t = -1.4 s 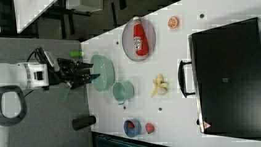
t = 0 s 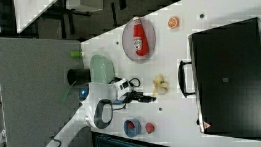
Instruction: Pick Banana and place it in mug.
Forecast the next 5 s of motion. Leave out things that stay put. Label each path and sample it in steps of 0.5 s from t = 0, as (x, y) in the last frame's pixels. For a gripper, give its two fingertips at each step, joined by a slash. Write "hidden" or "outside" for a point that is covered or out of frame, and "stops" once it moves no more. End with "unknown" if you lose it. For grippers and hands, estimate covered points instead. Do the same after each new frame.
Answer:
yellow peeled toy banana: (160, 86) (160, 86) (160, 86) (158, 83) (137, 81) (107, 80) (98, 89) (106, 91) (114, 93) (118, 92) (120, 91)
black robot gripper: (156, 99)/(144, 93) (161, 91)/(149, 87) (164, 92)/(159, 90) (161, 89)/(156, 87) (141, 88)/(136, 86) (112, 88)/(107, 86) (102, 97)/(98, 94) (109, 97)/(105, 95) (115, 98)/(111, 95) (114, 97)/(108, 92) (111, 95)/(103, 88)

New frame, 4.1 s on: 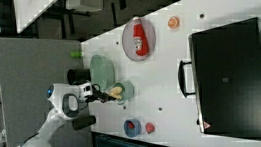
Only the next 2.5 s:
yellow peeled toy banana: (115, 93) (118, 92) (121, 91) stops
black robot gripper: (116, 98)/(113, 95) (114, 97)/(107, 92) (111, 95)/(102, 88) (106, 96)/(95, 84) (100, 98)/(85, 80) (96, 99)/(79, 78)

